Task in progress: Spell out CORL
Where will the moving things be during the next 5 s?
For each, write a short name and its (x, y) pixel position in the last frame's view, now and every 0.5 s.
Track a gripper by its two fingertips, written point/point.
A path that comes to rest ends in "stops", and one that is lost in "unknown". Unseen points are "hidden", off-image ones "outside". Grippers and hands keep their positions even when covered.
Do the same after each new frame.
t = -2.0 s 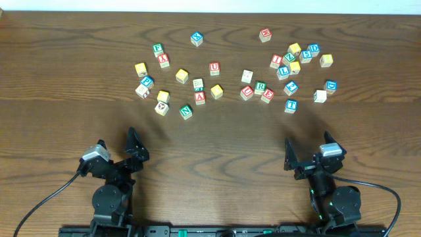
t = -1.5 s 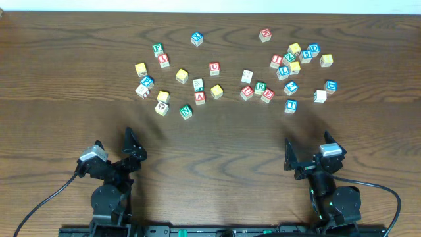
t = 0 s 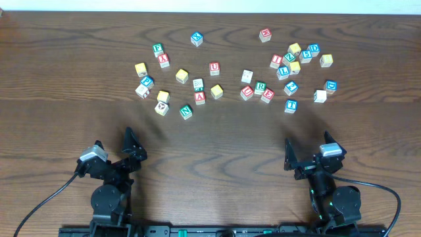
robot's left gripper: (100, 141)/(128, 129) (100, 141)/(128, 129) (100, 141)/(128, 129) (100, 141)/(128, 129) (99, 141)/(128, 129) (99, 141)/(128, 129) (100, 141)/(129, 130) (95, 134)/(127, 122) (97, 115)/(131, 103) (93, 105)/(131, 94) (101, 84)/(139, 77)

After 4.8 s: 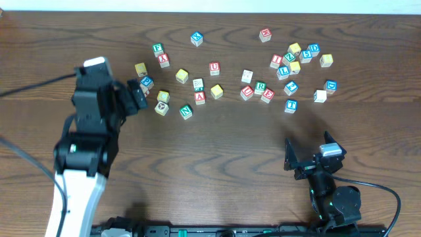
robot's left gripper: (96, 90)/(134, 81) (108, 79)/(145, 77) (114, 74)/(151, 74) (131, 74)/(163, 75) (136, 78)/(167, 79) (151, 89)/(177, 92) (155, 93)/(179, 96) (152, 91)/(173, 93) (152, 88)/(174, 91) (154, 92)/(174, 94) (154, 94)/(174, 97)

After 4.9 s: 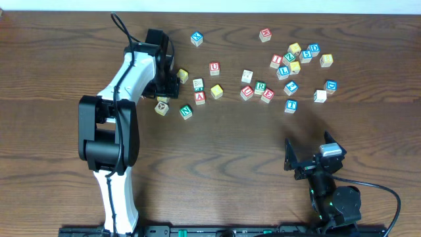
robot's left gripper: (154, 93)/(174, 95) (155, 94)/(173, 96) (155, 99)/(173, 101) (159, 99)/(170, 101) (161, 99)/(168, 100) (158, 88)/(166, 89) (146, 85)/(155, 85) (145, 121)/(154, 121) (162, 134)/(169, 133) (179, 145)/(187, 145) (179, 145)/(187, 145)

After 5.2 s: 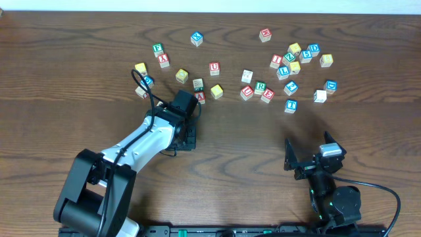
robot's left gripper: (179, 144)/(186, 144) (180, 142)/(187, 142) (181, 143)/(188, 143) (183, 144)/(190, 144) (183, 143)/(191, 143) (183, 143)/(191, 143) (180, 144)/(193, 145) (178, 142)/(197, 143) (181, 117)/(205, 119) (171, 100)/(201, 105) (174, 64)/(204, 64)

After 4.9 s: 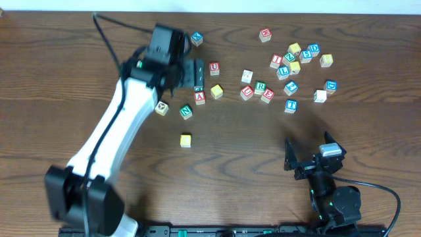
robot's left gripper: (170, 73)/(201, 74) (179, 64)/(209, 63) (172, 63)/(196, 52) (171, 63)/(191, 47) (173, 72)/(191, 58) (173, 80)/(191, 66) (172, 84)/(190, 70) (171, 84)/(189, 71) (171, 84)/(188, 71) (171, 85)/(188, 71) (170, 87)/(188, 74)

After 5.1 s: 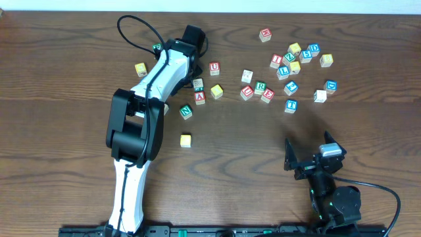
robot's left gripper: (170, 87)/(187, 74) (172, 85)/(184, 76) (171, 83)/(183, 74) (171, 83)/(183, 74) (171, 85)/(184, 77) (174, 83)/(181, 79) (174, 82)/(180, 79) (163, 65)/(172, 63) (169, 108)/(178, 108) (192, 135)/(202, 136) (201, 140)/(209, 140)

